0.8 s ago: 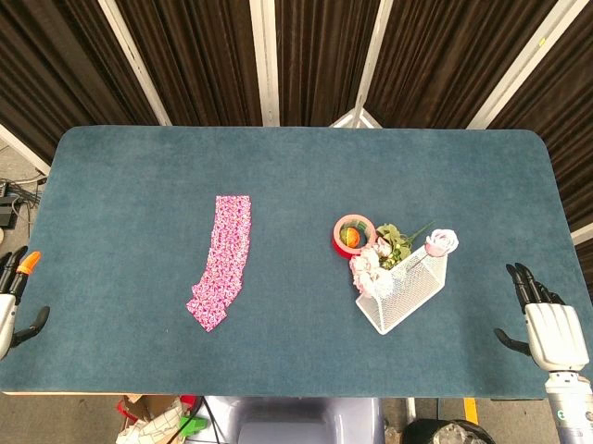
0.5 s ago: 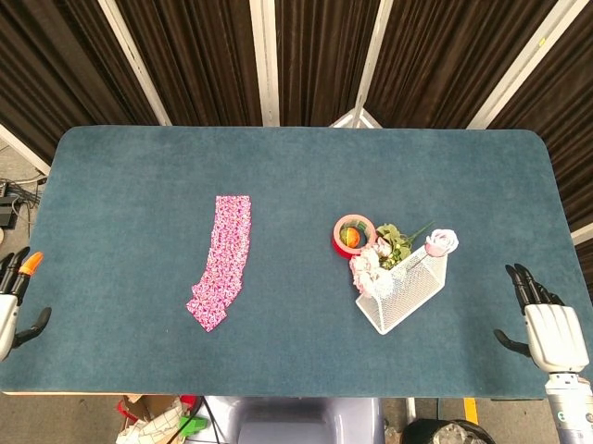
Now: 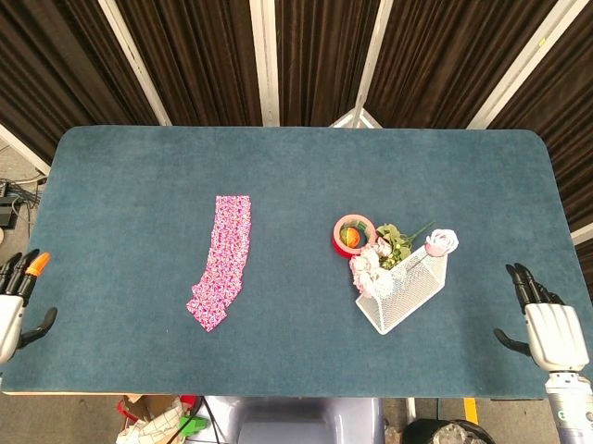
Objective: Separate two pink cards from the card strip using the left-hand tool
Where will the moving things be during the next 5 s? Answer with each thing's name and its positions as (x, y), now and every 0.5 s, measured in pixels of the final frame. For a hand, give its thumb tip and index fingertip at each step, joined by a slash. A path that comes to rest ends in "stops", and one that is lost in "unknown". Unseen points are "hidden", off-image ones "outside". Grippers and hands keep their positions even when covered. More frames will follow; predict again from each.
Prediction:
pink patterned card: (207, 310) (207, 310) (207, 310) (207, 310) (207, 310) (207, 310) (207, 310) (207, 311) (202, 325) (199, 332) (196, 336)
left robot hand: (55, 309)/(48, 254) (61, 307)/(55, 253) (80, 304)/(84, 256) (123, 307)/(145, 271) (158, 327)/(182, 299) (172, 329)/(195, 302) (184, 331)/(206, 306) (187, 334)/(208, 310) (180, 349)/(200, 325) (173, 355)/(195, 329) (167, 350)/(190, 322)

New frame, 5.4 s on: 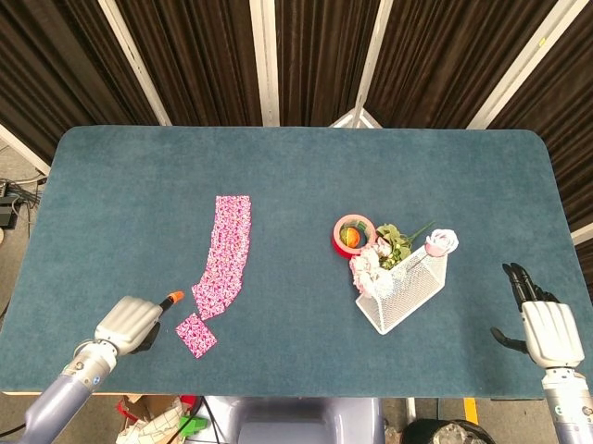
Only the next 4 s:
pink patterned card: (208, 299) (208, 299) (208, 299) (210, 298) (201, 296) (181, 292) (154, 292) (135, 294) (135, 294)
left robot hand: (158, 324)/(182, 294) (172, 314)/(191, 287) (183, 319)/(200, 294) (187, 320)/(205, 296) (180, 318)/(198, 294) (161, 318)/(178, 291) (133, 320)/(150, 292) (110, 318)/(124, 290) (112, 311)/(125, 268)

